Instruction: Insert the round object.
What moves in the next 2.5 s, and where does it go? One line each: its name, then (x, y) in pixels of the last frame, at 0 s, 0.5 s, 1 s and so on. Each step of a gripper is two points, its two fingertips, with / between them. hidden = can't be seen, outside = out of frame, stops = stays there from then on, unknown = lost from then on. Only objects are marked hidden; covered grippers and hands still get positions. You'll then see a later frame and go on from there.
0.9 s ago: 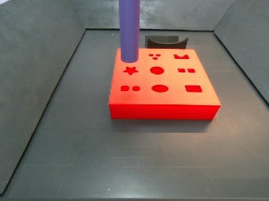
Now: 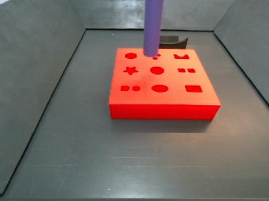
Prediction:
purple round peg: (153, 27) (162, 30) (161, 33) (163, 37) (161, 39) (162, 44)
gripper: outside outside (174, 3)/(155, 4) (175, 10)/(157, 10) (174, 12)/(156, 13) (173, 24)/(155, 24)

